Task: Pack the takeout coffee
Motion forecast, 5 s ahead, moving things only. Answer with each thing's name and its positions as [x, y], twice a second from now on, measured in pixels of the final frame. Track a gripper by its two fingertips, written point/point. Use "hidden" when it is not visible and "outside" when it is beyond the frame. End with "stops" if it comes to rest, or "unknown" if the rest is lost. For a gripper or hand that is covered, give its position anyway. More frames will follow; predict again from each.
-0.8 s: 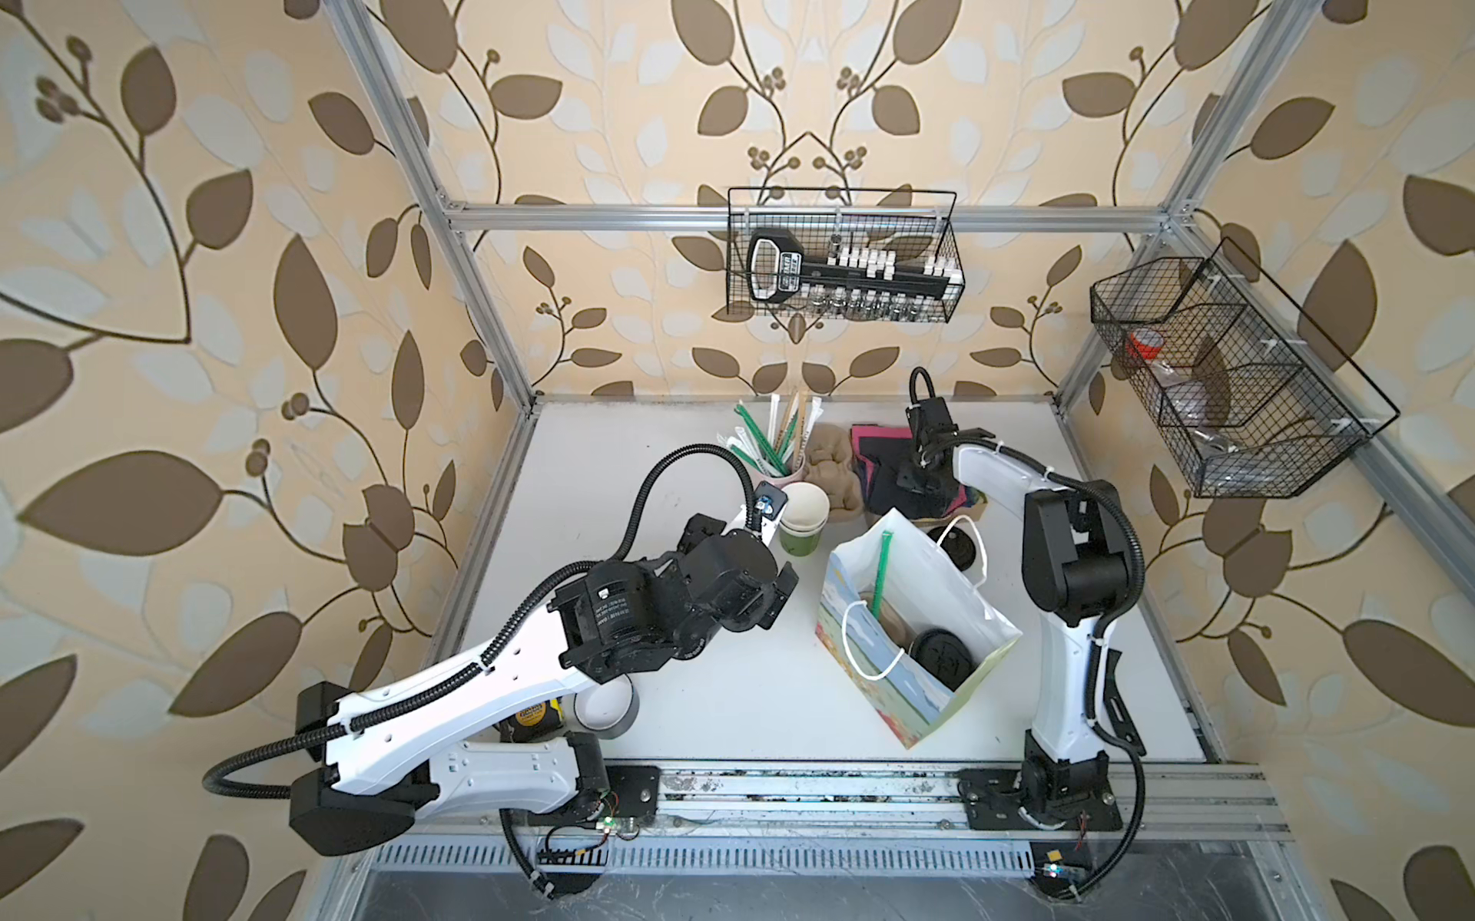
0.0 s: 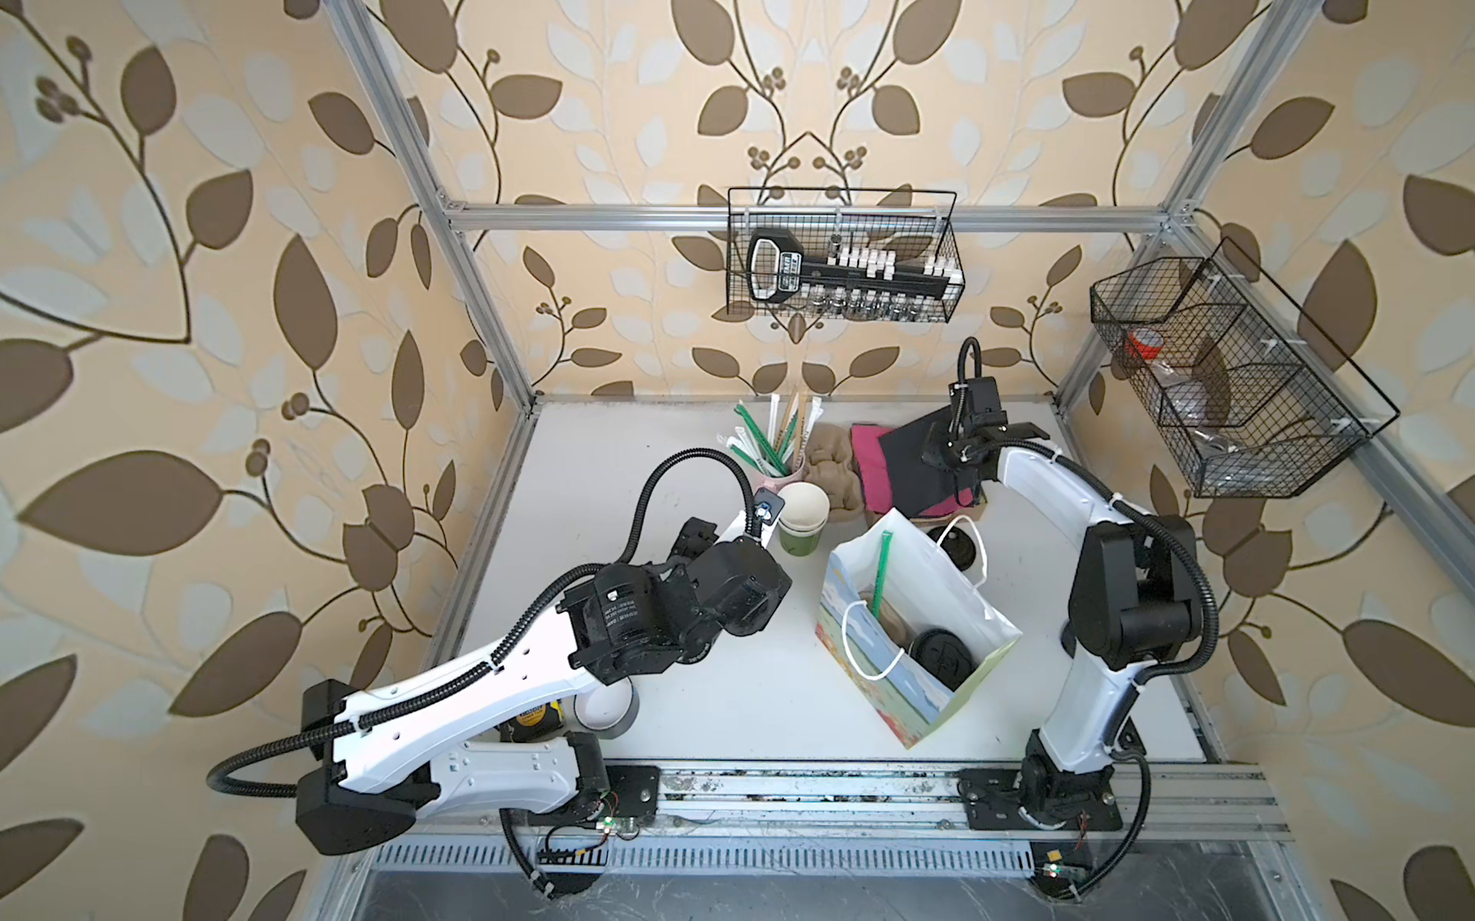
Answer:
dark grey napkin: [922, 463] [945, 433] [991, 405] [997, 450] [976, 528] [907, 563] [905, 572] [912, 589] stops
robot's left gripper: [717, 532]/[775, 569] [712, 541]/[768, 579] [706, 542]/[761, 580] [695, 538]/[753, 571] [677, 536]/[739, 563] [677, 536]/[739, 563] [678, 536]/[740, 564] [682, 538]/[743, 566] stops
robot's right gripper: [939, 452]/[940, 453] [961, 421]/[963, 422] [1002, 396]/[1004, 397] [1052, 439]/[1054, 439] [1008, 532]/[1009, 531] [935, 560]/[936, 559] [918, 566]/[920, 565] [912, 597]/[930, 589] [903, 567]/[941, 553] [887, 564]/[914, 556] [905, 524]/[955, 513]

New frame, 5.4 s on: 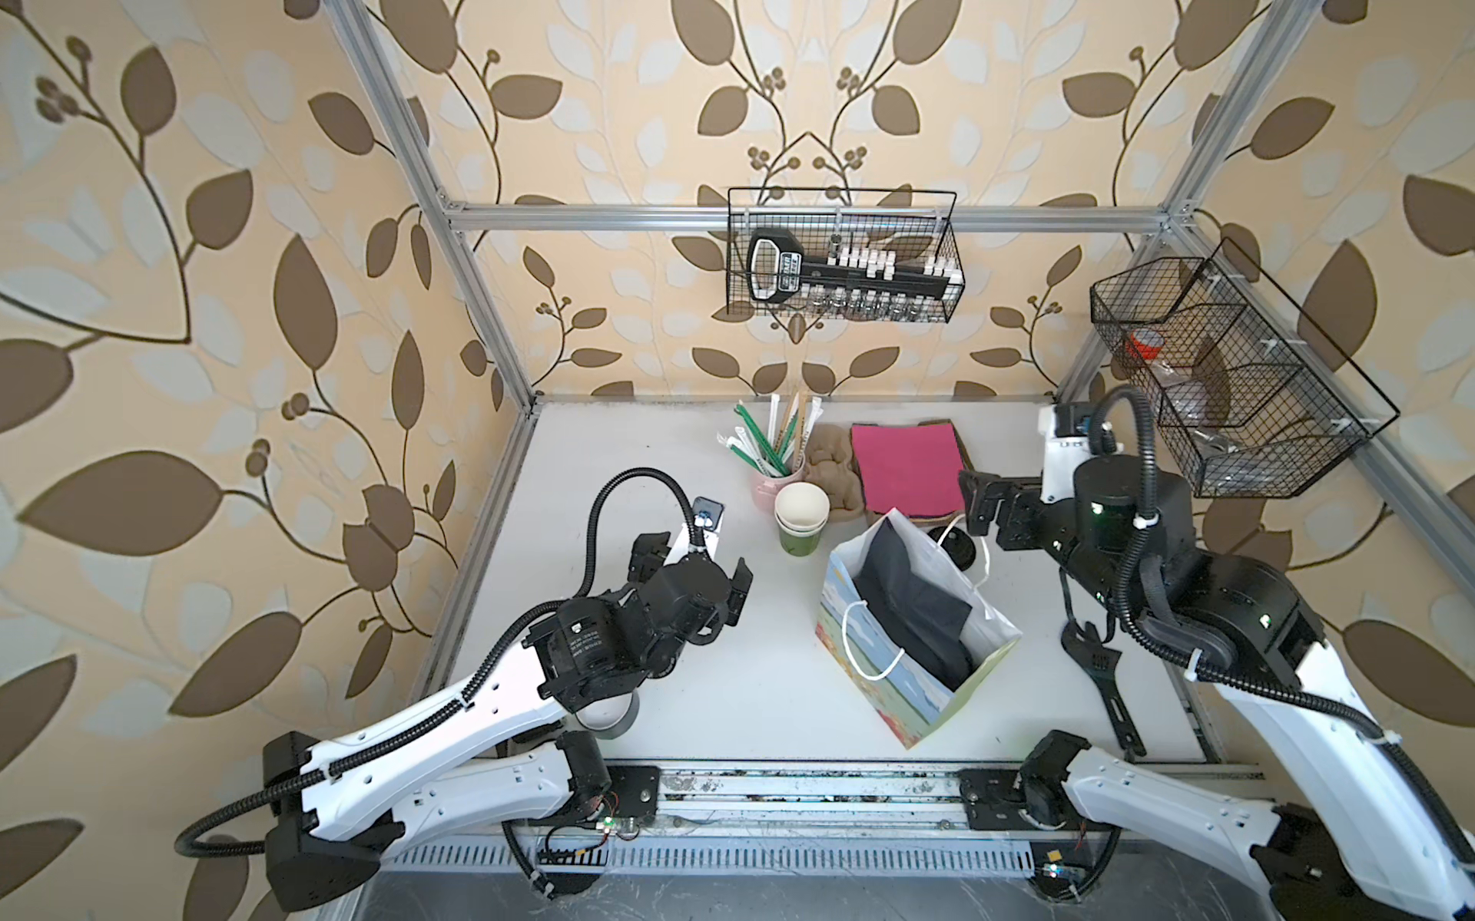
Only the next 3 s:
robot's left gripper: [671, 537]/[737, 561] [603, 542]/[669, 534] [582, 549]/[641, 536] [569, 551]/[624, 538] [586, 552]/[640, 544] stops
robot's right gripper: [962, 476]/[1040, 474] [1045, 488]/[1113, 519] [1008, 555]/[1072, 576] [978, 541]/[1039, 552] stops

